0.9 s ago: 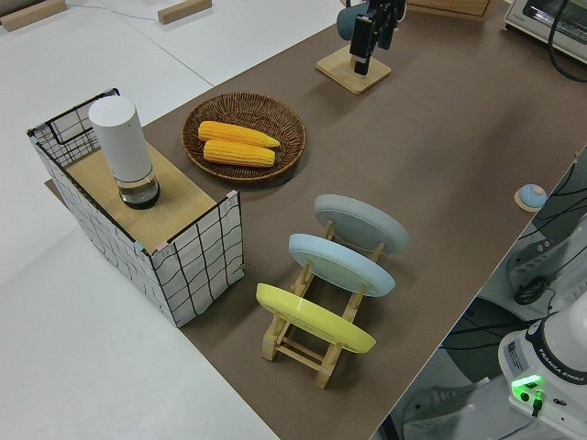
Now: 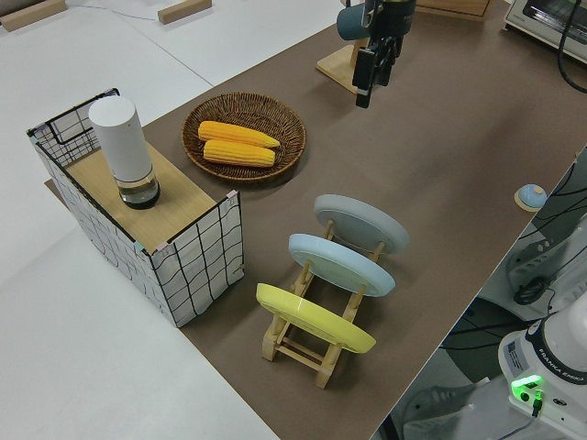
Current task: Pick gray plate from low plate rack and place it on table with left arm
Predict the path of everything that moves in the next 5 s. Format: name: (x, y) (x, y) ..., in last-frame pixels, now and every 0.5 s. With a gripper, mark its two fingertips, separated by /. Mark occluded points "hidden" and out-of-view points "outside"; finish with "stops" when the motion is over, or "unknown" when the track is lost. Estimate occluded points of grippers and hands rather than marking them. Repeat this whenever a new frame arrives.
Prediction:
gray plate: (361, 225) (361, 225) (361, 225) (373, 203) (386, 177) (399, 151) (413, 157) (427, 165) (416, 179) (410, 182) (408, 182)
black robot gripper: (362, 106)/(382, 84) (346, 150)/(368, 132) (330, 194)/(355, 181) (340, 182)/(360, 170) (355, 162)/(368, 150) (370, 142)/(376, 131) (389, 152)/(393, 142) (408, 164)/(411, 157) (406, 171)/(415, 156) (393, 155)/(407, 135) (377, 131)/(396, 107)

